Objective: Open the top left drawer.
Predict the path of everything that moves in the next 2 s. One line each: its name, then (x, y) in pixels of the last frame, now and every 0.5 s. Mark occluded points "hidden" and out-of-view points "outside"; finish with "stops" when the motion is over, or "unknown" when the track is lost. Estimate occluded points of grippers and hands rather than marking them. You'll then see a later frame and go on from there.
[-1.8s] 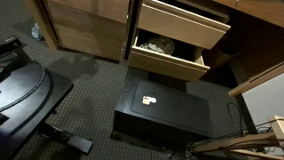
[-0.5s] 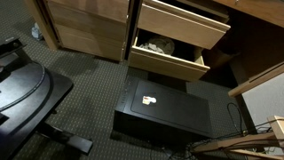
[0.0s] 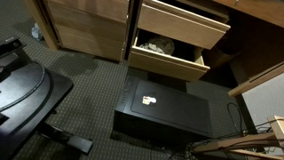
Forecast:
wide wooden drawer: (88, 7) (86, 8) (80, 10) (76, 12) (72, 13)

